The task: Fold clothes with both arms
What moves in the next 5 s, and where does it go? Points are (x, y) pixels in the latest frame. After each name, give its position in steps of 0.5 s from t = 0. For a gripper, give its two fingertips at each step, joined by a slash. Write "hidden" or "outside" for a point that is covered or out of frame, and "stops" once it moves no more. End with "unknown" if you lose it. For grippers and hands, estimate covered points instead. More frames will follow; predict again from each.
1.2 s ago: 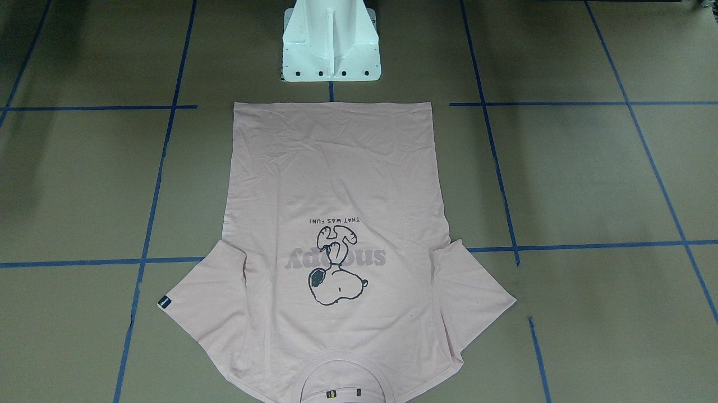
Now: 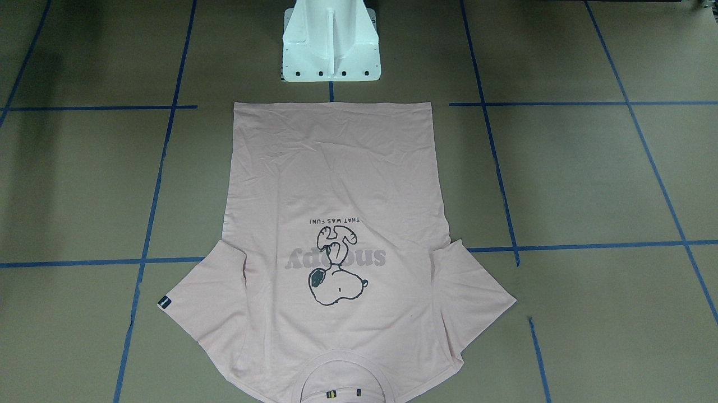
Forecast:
robot's left gripper: outside outside outside/(711, 187) (717, 218)/(660, 187) stops
robot's right gripper: outside outside outside (50, 278)/(5, 281) (135, 305)/(103, 303) (167, 302)/(142, 301) (171, 307)/(149, 307) (179, 306)/(158, 306) (175, 307)/(157, 306) (167, 308)/(166, 308) (196, 303)/(195, 303)

